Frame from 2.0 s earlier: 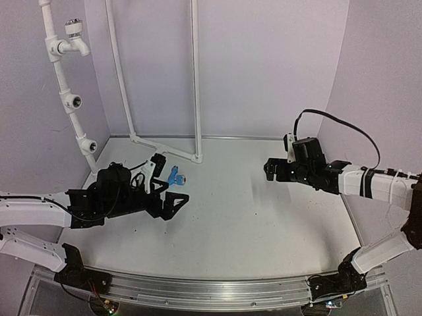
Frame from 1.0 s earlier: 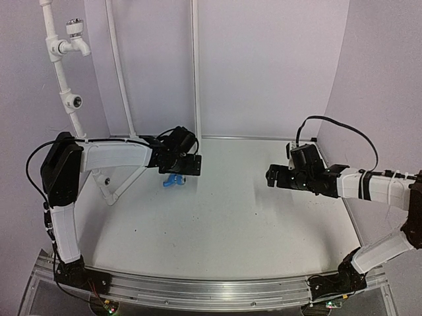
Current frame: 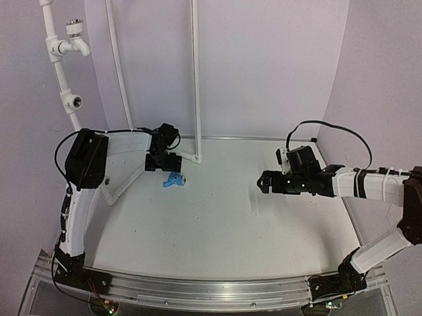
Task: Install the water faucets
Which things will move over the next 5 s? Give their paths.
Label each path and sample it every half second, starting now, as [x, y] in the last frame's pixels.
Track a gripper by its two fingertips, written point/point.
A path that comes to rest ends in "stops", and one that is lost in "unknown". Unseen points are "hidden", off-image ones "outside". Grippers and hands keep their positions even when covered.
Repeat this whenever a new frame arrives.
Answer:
blue faucet: [175, 178] [175, 178] [175, 178] [175, 178] [174, 179] [175, 179] [185, 165] [190, 161] [190, 161] [192, 161] [204, 158]
left gripper: [180, 169]/[149, 167] [178, 155]/[148, 154] [182, 139]/[158, 137] [183, 158]/[154, 158] [184, 172]/[162, 171] [180, 171]/[172, 171] [192, 153]/[185, 158] [196, 150]/[188, 160] [195, 150]/[187, 161] [193, 140]/[186, 165] [195, 159]/[191, 158]
right gripper: [260, 187]/[257, 181] [265, 182]/[263, 175] [276, 174]/[273, 167] [277, 177]/[273, 169] [273, 181]/[270, 173] [263, 190]/[260, 184] [230, 194]/[230, 187] [193, 185]/[212, 174] [184, 167]/[196, 164] [189, 167]/[196, 163] [201, 166]/[207, 162]

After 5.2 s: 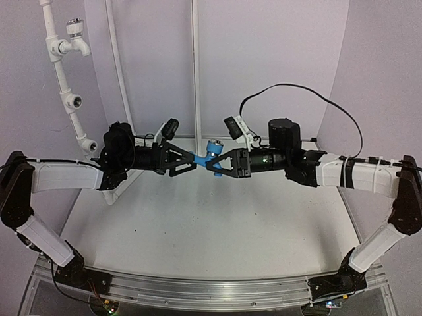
blue faucet: [209, 157] [207, 162] [202, 151] [202, 149] [202, 150] [211, 150] [218, 152] [220, 153] stops
left gripper: [196, 166]/[193, 156] [196, 163]/[195, 160] [193, 153]/[191, 150] [191, 151]/[190, 148] [190, 152]/[189, 148] [181, 150]/[179, 146] [138, 156]/[130, 150] [119, 165]/[102, 156] [117, 157]/[96, 151] [113, 159]/[93, 150] [103, 144]/[85, 135]
right gripper: [206, 165]/[211, 162] [204, 171]/[208, 167] [203, 159]/[207, 156] [199, 156]/[205, 153] [194, 154]/[202, 151] [202, 153]/[209, 151] [210, 156]/[216, 153] [213, 156]/[218, 153] stops

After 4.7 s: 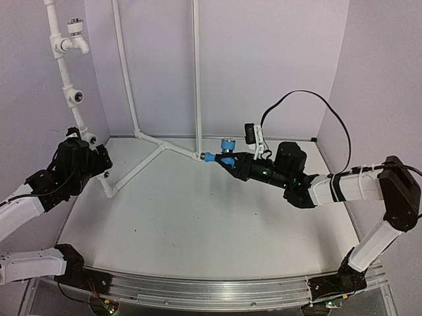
white pipe frame with white faucet: [119, 97] [119, 97] [121, 96] [122, 95] [123, 95] [123, 95] [123, 95] [123, 95] [123, 95] [124, 96] [130, 96]
left gripper: [111, 163]/[92, 151] [99, 134]/[81, 126] [99, 132]/[81, 126] [103, 129]/[85, 123] [95, 120]/[81, 113] [82, 82]/[69, 76] [84, 76]/[65, 72] [85, 79]/[64, 76] [82, 78]/[64, 75] [77, 74]/[67, 72] [83, 68]/[76, 66]

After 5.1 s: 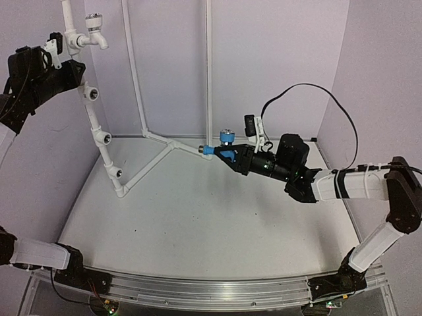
blue faucet: [221, 147] [197, 131] [168, 121] [154, 109] [152, 108] [154, 114] [154, 105] [146, 98] [139, 107] [137, 105] [135, 105]
white pipe frame with white faucet: [131, 95] [146, 95] [156, 94] [158, 94] [158, 94] [157, 95] [154, 98] stops
left gripper: [85, 67]/[78, 65] [100, 65]/[95, 62] [108, 61]/[105, 58] [119, 74]/[112, 70] [130, 72]/[118, 68] [128, 71]/[120, 68] [121, 76]/[116, 72] stops
right gripper: [214, 150]/[219, 147] [190, 136]/[195, 133] [164, 126]/[167, 118] [153, 113]/[154, 103] [153, 112]/[152, 102] [155, 116]/[152, 105] [155, 106]/[152, 96] [148, 97]/[146, 87] [141, 107]/[138, 97] [139, 105]/[136, 94] [137, 105]/[134, 94]

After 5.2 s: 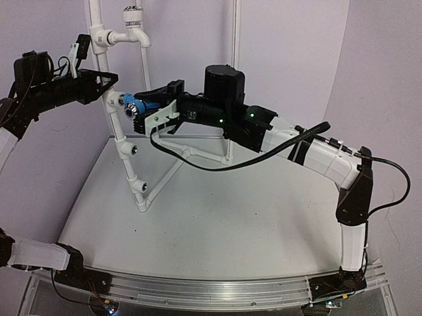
blue faucet: [134, 105] [133, 107] [131, 104] [131, 102] [131, 99] [134, 95] [143, 94] [148, 93] [153, 93] [156, 95] [158, 97]
white pipe frame with white faucet: [153, 100] [153, 100] [152, 100] [152, 100] [152, 100] [152, 99] [155, 100] [155, 100] [158, 100] [160, 100] [162, 100]
left gripper: [118, 78]/[113, 74] [118, 78]/[113, 74] [117, 78]/[113, 74] [116, 78]/[112, 74] [116, 78]/[111, 74] [116, 77]/[111, 73] [120, 78]/[116, 74] [122, 78]/[117, 74] [125, 78]/[121, 74] [128, 77]/[124, 73] [130, 77]/[126, 73]
right gripper: [136, 105]/[134, 95] [134, 107]/[132, 97] [132, 106]/[131, 95] [130, 105]/[131, 94] [127, 106]/[132, 96] [127, 102]/[134, 95] [133, 101]/[141, 94] [137, 96]/[146, 94] [142, 94]/[150, 97] [146, 93]/[152, 100] [150, 93]/[153, 104]

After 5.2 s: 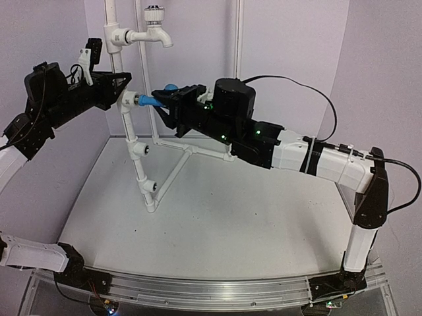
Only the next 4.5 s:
blue faucet: [159, 98] [161, 99] [160, 99] [161, 99] [162, 99] [160, 101] [158, 103] [157, 106] stops
right gripper: [152, 93]/[153, 105] [166, 96]/[172, 129] [205, 115]/[229, 97] [189, 142]/[192, 110] [172, 127]/[174, 99] [163, 114]/[164, 95] [159, 109]/[161, 96] [156, 106]/[163, 98] [155, 100]/[163, 107] [178, 113]/[190, 106]

